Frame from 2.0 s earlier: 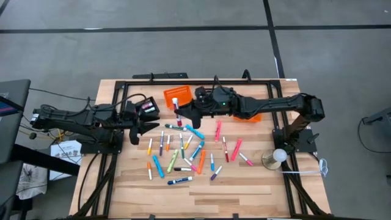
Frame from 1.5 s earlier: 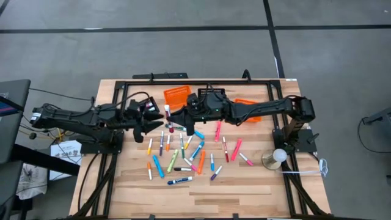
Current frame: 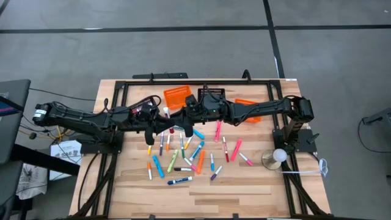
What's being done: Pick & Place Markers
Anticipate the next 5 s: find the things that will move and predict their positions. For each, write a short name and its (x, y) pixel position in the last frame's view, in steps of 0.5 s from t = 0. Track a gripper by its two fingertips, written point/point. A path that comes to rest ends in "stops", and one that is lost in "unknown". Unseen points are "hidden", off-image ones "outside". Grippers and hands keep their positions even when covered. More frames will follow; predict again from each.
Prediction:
purple dry-erase marker: (169, 120) (164, 119) (159, 119) (153, 118) (148, 109) (144, 108) stops
robot's left gripper: (174, 121)/(174, 123) (175, 122)/(174, 125) (171, 122)/(171, 124) (156, 118)/(158, 120) (149, 109)/(151, 111) (146, 108)/(148, 110) (145, 107)/(147, 109) (145, 107)/(147, 109) (144, 111)/(146, 113) (143, 111)/(146, 114) (145, 99)/(150, 105)
robot's right gripper: (167, 121)/(167, 119) (170, 126)/(170, 124) (176, 115)/(177, 113) (185, 103)/(187, 101) (214, 95)/(216, 92) (239, 97)/(242, 95) (237, 99)/(240, 96) (220, 115)/(220, 112) (225, 117)/(225, 114) stops

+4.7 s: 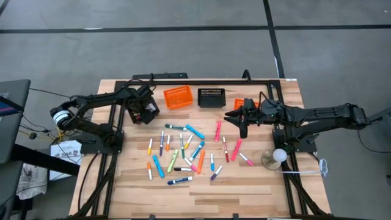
green dry-erase marker: (176, 127) (176, 127) (176, 127) (176, 127) (176, 127) (176, 127) (174, 126) (168, 120) (162, 114) (146, 108) (141, 108)
robot's left gripper: (143, 110)/(147, 114) (148, 101)/(152, 107) (163, 121)/(165, 128) (175, 121)/(176, 128) (178, 122)/(178, 128) (177, 125)/(177, 131) (177, 128)/(177, 130) (171, 121)/(171, 124) (164, 113)/(164, 116) (146, 107)/(147, 110) (143, 99)/(144, 102)

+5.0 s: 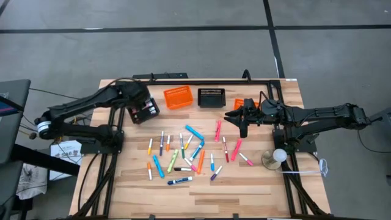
robot's left gripper: (143, 99)/(144, 102) (142, 103)/(144, 106) (145, 108)/(146, 110) (144, 110)/(146, 112) (144, 110)/(146, 113) (146, 99)/(150, 105) (154, 106)/(155, 113) (172, 126)/(171, 134) (191, 135)/(192, 143) (196, 139)/(199, 144) (197, 141)/(200, 145)

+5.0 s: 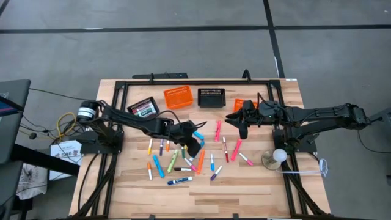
light blue dry-erase marker: (197, 151) (197, 151) (197, 151) (197, 151) (197, 151) (197, 151) (197, 151) (197, 151) (192, 147) (183, 139) (175, 132)
blue highlighter: (194, 132) (194, 132) (194, 132) (194, 132) (194, 132) (194, 132) (195, 132) (195, 132) (194, 129) (191, 124) (189, 119)
robot's left gripper: (197, 141)/(200, 145) (203, 141)/(206, 145) (200, 147)/(204, 151) (197, 150)/(201, 154) (197, 149)/(201, 154) (195, 148)/(200, 153) (194, 151)/(199, 156) (191, 150)/(196, 154) (192, 151)/(194, 152) (196, 137)/(198, 139) (176, 131)/(177, 133)

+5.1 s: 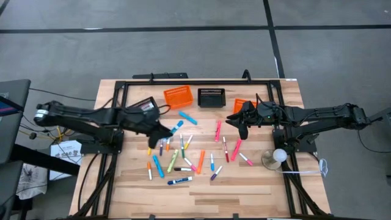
light blue dry-erase marker: (173, 131) (168, 130) (162, 128) (152, 121) (144, 108) (142, 106) (140, 104) (143, 108) stops
robot's left gripper: (171, 132)/(172, 134) (160, 131)/(159, 133) (163, 131)/(165, 133) (149, 122)/(151, 124) (141, 109)/(143, 110) (145, 108)/(147, 109) (138, 103)/(140, 105) (141, 107)/(143, 109) (141, 107)/(143, 109) (138, 103)/(142, 109) (149, 123)/(152, 128)

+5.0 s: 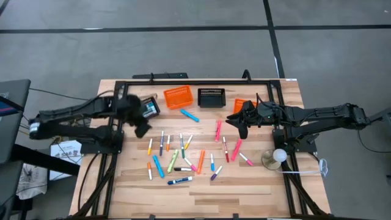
dark blue dry-erase marker: (180, 180) (180, 180) (180, 180) (180, 180) (180, 180) (180, 178) (180, 176) (178, 166) (175, 153) (163, 123) (145, 98)
robot's left gripper: (149, 123)/(152, 128) (165, 154)/(166, 161) (176, 165)/(178, 173) (180, 171)/(182, 179) (176, 179)/(179, 186) (178, 174)/(182, 181) (177, 174)/(179, 178) (178, 177)/(179, 180) (178, 162)/(178, 165) (165, 119)/(166, 122) (142, 95)/(145, 97)

